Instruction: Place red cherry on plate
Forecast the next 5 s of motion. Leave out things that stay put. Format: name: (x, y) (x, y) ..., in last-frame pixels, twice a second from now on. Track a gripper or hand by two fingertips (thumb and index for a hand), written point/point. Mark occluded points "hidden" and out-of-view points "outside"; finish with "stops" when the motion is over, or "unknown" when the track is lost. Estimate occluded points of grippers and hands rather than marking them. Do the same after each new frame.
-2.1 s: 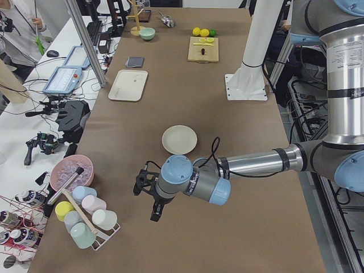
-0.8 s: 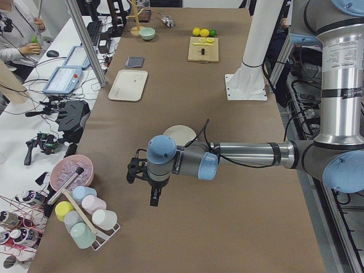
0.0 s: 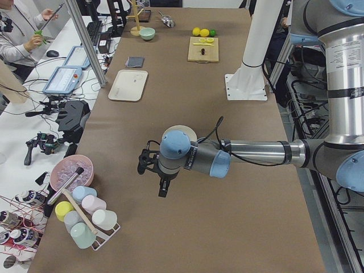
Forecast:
cream round plate: (179, 139) (179, 139) (179, 139) (179, 139) (179, 139) (178, 139) (177, 137) (174, 130) (170, 112) (167, 93) (167, 81)
hand on the left: (39, 35)/(43, 39) (52, 43)/(57, 47) (53, 47)/(57, 53) (46, 50)/(50, 56) (39, 53)/(42, 59) (35, 55)/(38, 61) (32, 56)/(36, 63) (31, 58)/(35, 65) (32, 59)/(35, 65) (33, 61)/(35, 66) (34, 62)/(35, 67)
hand on the right: (52, 13)/(57, 16) (63, 22)/(68, 22) (63, 29)/(67, 29) (56, 34)/(59, 36) (50, 39)/(52, 44) (47, 40)/(49, 46) (48, 39)/(50, 45) (48, 39)/(50, 44) outside outside outside
robot's left gripper: (162, 192)/(167, 172) (156, 176)/(160, 156) (155, 148)/(159, 131) (163, 155)/(167, 141) (167, 160)/(171, 146) (170, 160)/(173, 148) (172, 155)/(172, 154) (171, 145)/(171, 145) (160, 112)/(160, 111) (159, 92)/(159, 91) (170, 91)/(170, 91)

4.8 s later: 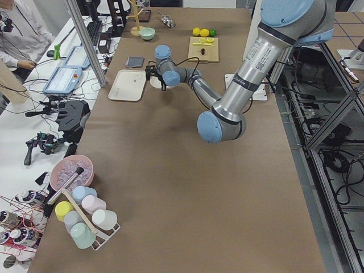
cream round plate: (164, 80) (174, 82) (178, 84) stops
hand on the left: (34, 62)/(35, 67) (34, 62)/(35, 67) (34, 62)/(35, 67) (34, 62)/(35, 67) (34, 62)/(36, 67) (34, 62)/(36, 66) (31, 62)/(32, 67) (24, 62)/(25, 68) (17, 63)/(18, 69) stops
robot's left gripper: (165, 91)/(165, 90) (177, 93)/(177, 92) (178, 95)/(178, 94) (177, 101)/(177, 93) (169, 108)/(170, 95) (161, 130)/(165, 115) (166, 173)/(172, 156) (168, 209)/(175, 190) (174, 219)/(179, 199) (173, 218)/(179, 198) (172, 215)/(178, 195)

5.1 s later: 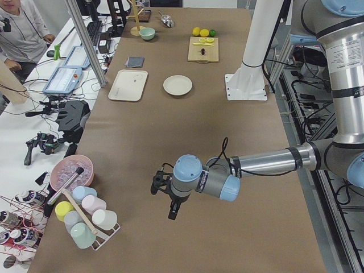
hand on the left: (19, 64)/(20, 69) (15, 63)/(16, 68) (11, 62)/(13, 66) (9, 61)/(11, 65) (15, 63)/(17, 67) (20, 64)/(22, 69) stops
robot's right gripper: (183, 0)/outside (188, 11)/(185, 9) (193, 24)/(190, 22) (196, 38)/(193, 36) (198, 47)/(196, 45) (200, 51)/(199, 48) (202, 49)/(201, 46) (204, 51)/(202, 48) stops

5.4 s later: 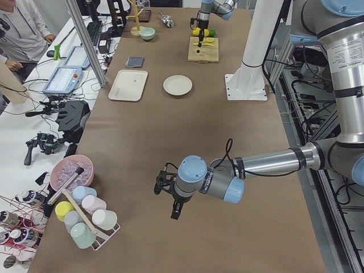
dark red cherries: (198, 49) (196, 51) (193, 52) (190, 55) (186, 62) (182, 68) (180, 76) (179, 83) stops
robot's right gripper: (199, 46)/(199, 45) (192, 40)/(192, 39) (192, 42)/(193, 41) (191, 56)/(191, 55) (186, 63)/(186, 62) (183, 68)/(183, 67) (180, 73)/(181, 72) (179, 77)/(180, 73) (178, 64)/(179, 59) (178, 42)/(178, 36) (182, 21)/(182, 16)

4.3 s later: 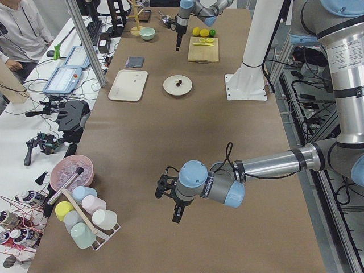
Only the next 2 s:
robot's right gripper: (177, 51)/(178, 46) (179, 28)/(179, 23) (186, 14)/(186, 8) (190, 9)/(191, 5) (192, 9)/(192, 5)

